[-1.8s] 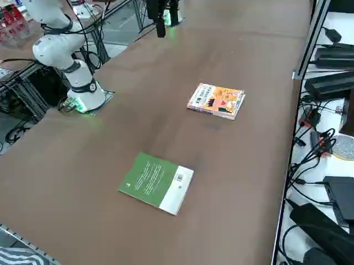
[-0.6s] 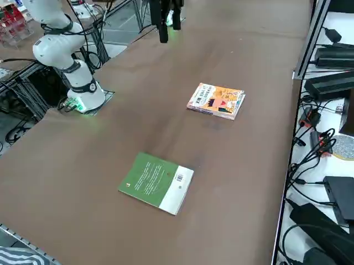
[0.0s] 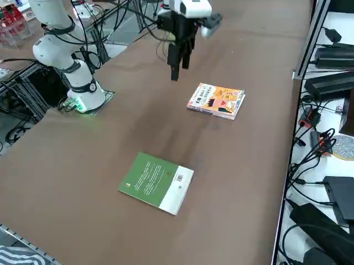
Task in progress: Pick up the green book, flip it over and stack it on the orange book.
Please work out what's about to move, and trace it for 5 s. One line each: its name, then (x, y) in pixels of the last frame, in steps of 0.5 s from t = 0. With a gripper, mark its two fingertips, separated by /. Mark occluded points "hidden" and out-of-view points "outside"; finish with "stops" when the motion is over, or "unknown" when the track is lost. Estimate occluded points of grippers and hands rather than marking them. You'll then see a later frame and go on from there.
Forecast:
green and white book: (157, 181) (157, 181) (157, 181) (157, 181) (157, 181) (157, 181) (157, 181) (156, 181) (155, 180) (152, 161) (158, 117)
gripper: (173, 79)/(184, 69) (175, 103)/(188, 98) (171, 123)/(180, 122) (160, 139)/(168, 140) (157, 154)/(163, 157) (154, 160)/(160, 164) (153, 163)/(157, 166) (152, 166)/(154, 167) (152, 165)/(153, 165) (144, 148)/(145, 149) (151, 91)/(152, 93)

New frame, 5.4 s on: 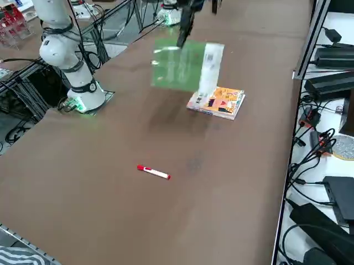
green and white book: (186, 66) (211, 59) (224, 58) (226, 64) (227, 70) (222, 74) (216, 79) (213, 83) (212, 88) (211, 93) (212, 96)
gripper: (180, 48)/(180, 48) (208, 43)/(208, 43) (221, 43)/(222, 41) (222, 54)/(223, 53) (222, 58)/(222, 57) (215, 65)/(216, 64) (207, 71)/(208, 69) (203, 81)/(204, 79) (201, 91)/(202, 89) (200, 98)/(201, 96) (199, 104)/(200, 102)

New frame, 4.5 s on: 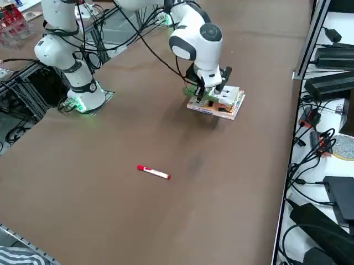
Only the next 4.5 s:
green and white book: (211, 93) (212, 96) (212, 99) stops
gripper: (200, 98)/(201, 96) (199, 104)/(200, 102) (198, 108)/(202, 100) (198, 110)/(205, 95) (206, 102)/(213, 86) (205, 75)/(211, 59) (191, 47)/(199, 33) (172, 35)/(182, 22) (159, 33)/(170, 21) (157, 32)/(169, 20)

